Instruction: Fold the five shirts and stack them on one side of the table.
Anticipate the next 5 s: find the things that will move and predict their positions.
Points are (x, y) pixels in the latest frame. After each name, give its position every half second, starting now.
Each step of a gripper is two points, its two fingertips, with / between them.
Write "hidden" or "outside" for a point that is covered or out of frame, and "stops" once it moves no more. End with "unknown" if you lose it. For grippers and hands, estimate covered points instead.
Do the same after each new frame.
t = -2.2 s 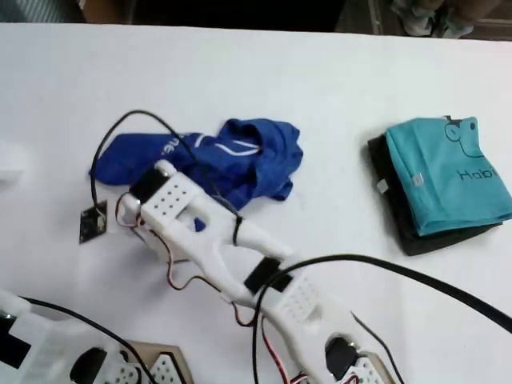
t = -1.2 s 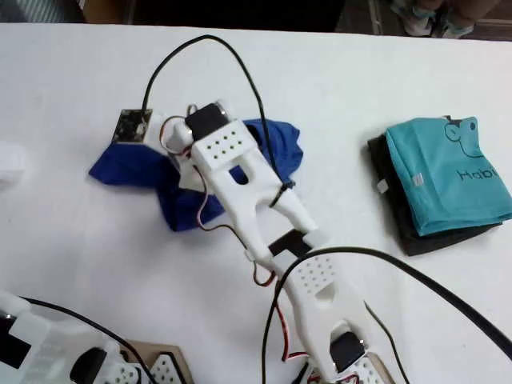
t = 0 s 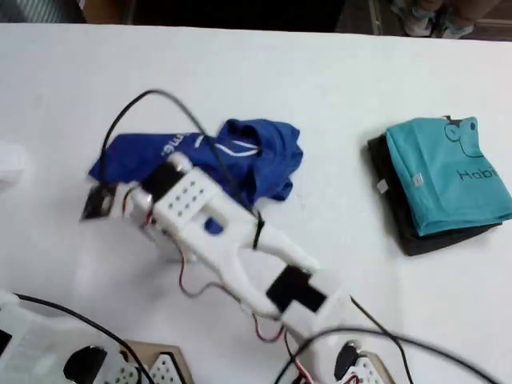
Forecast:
right gripper: (178, 218)/(178, 198) (184, 236)/(184, 214) (202, 228)/(205, 210) (222, 202)/(224, 195) (235, 176)/(238, 170) (238, 182)/(241, 176) (231, 206)/(234, 200) (217, 231)/(219, 221) (211, 239)/(213, 226) (210, 237)/(213, 220) (211, 234)/(214, 215)

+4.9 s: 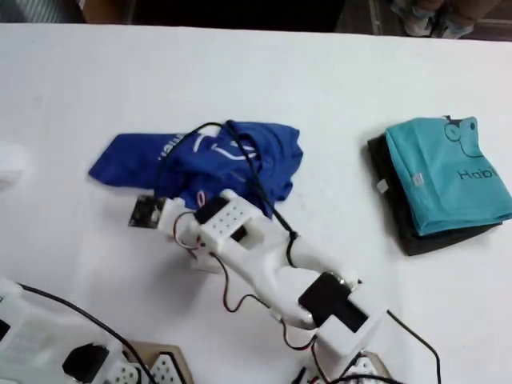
left gripper: outside outside outside outside outside (18, 250)/(14, 252) (18, 250)/(14, 252) (18, 250)/(14, 252) (15, 253)/(11, 254) (15, 253)/(11, 254) (65, 231)/(52, 227)
right gripper: (210, 235)/(213, 216) (214, 228)/(218, 211) (217, 219)/(220, 209) (221, 217)/(224, 210) (226, 219)/(229, 213) (228, 225)/(230, 219) (216, 244)/(218, 237) (205, 255)/(206, 248) (203, 256)/(205, 241) (207, 243)/(209, 226) (251, 206)/(254, 193)

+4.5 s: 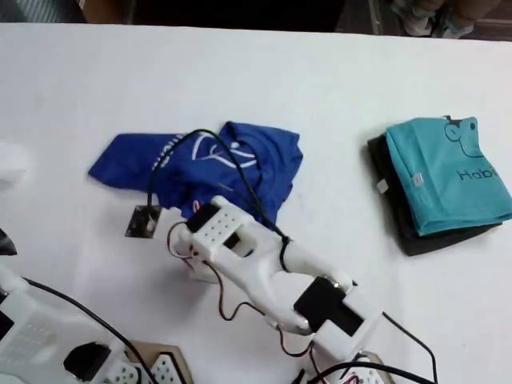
blue shirt with white print: (210, 178) (217, 174) (224, 171) (231, 167) (231, 167) (229, 168) (221, 162) (214, 178) stops
left gripper: (15, 253)/(11, 254) (65, 231)/(52, 227) (114, 209)/(93, 200) (163, 187)/(134, 173) (169, 190)/(144, 178) (162, 182)/(155, 179) (132, 157)/(126, 154) (134, 202)/(106, 184) (141, 207)/(115, 189) (148, 212)/(123, 194) (150, 213)/(127, 197)
right gripper: (207, 243)/(209, 226) (251, 206)/(254, 193) (295, 168)/(299, 159) (338, 130)/(344, 126) (337, 130)/(343, 125) (336, 130)/(342, 125) (336, 130)/(342, 125) (318, 134)/(324, 129) stops

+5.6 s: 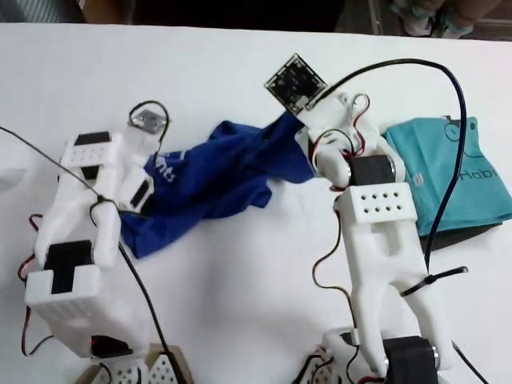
blue shirt with white print: (214, 178) (214, 178) (214, 178) (214, 178) (213, 177) (212, 177) (211, 175) (199, 159) (208, 161) (217, 164) (223, 165)
left gripper: (146, 211)/(130, 198) (139, 213)/(119, 200) (134, 213)/(116, 201) (130, 212)/(120, 203) (125, 206)/(118, 201) (120, 194)/(113, 190) (113, 178)/(106, 174) (90, 137)/(81, 132) (108, 160)/(90, 151) (125, 182)/(99, 169) (142, 197)/(110, 182)
right gripper: (318, 134)/(324, 129) (318, 134)/(324, 129) (318, 134)/(324, 129) (318, 134)/(324, 129) (318, 134)/(324, 129) (318, 130)/(323, 125) (317, 124)/(322, 119) (319, 92)/(325, 87) (314, 101)/(320, 96) (309, 109)/(314, 104) (305, 115)/(311, 110)

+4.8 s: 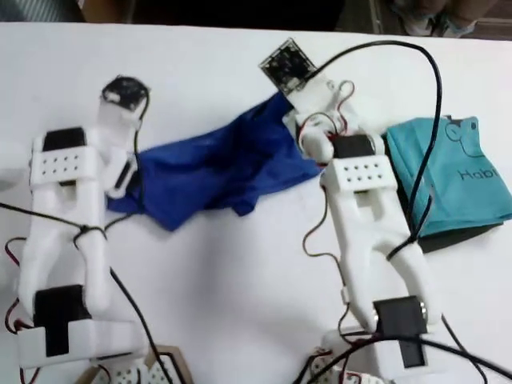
blue shirt with white print: (222, 166) (224, 165) (226, 165) (226, 165) (226, 165) (229, 166) (228, 165) (222, 161) (219, 150) (226, 133) (235, 126)
left gripper: (136, 195)/(104, 181) (150, 200)/(119, 184) (161, 203)/(130, 187) (161, 203)/(129, 186) (158, 203)/(131, 188) (152, 200)/(144, 195) (147, 195)/(140, 190) (132, 175)/(125, 170) (114, 149)/(106, 145) (88, 134)/(79, 129) (58, 124)/(47, 120)
right gripper: (306, 114)/(311, 110) (305, 115)/(311, 110) (305, 116)/(310, 111) (305, 116)/(310, 111) (305, 116)/(310, 111) (305, 116)/(310, 111) (305, 114)/(310, 109) (304, 105)/(310, 100) (309, 83)/(316, 78) (352, 59)/(361, 54) (385, 15)/(402, 10)

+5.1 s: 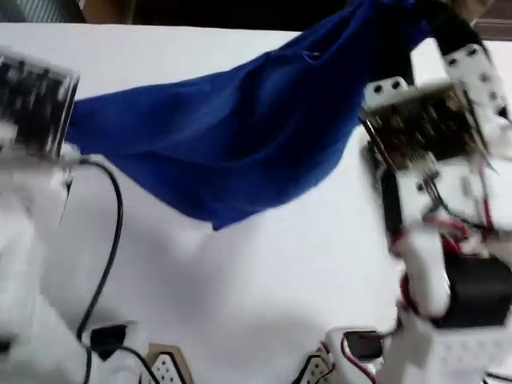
blue shirt with white print: (237, 125) (234, 170) (248, 189) (250, 202) (252, 212) stops
left gripper: (52, 122)/(40, 118) (16, 124)/(2, 122) (122, 186)/(113, 181) (146, 206)/(139, 201) (166, 222)/(159, 217) (166, 223)/(158, 216) (167, 224)/(156, 215) (171, 230)/(149, 210) (171, 230)/(148, 210) (170, 230)/(147, 209) (168, 229)/(145, 208)
right gripper: (392, 6)/(410, 1) (418, 18)/(438, 10) (330, 90)/(340, 84) (318, 129)/(326, 124) (309, 160)/(315, 156) (313, 162)/(319, 158) stops

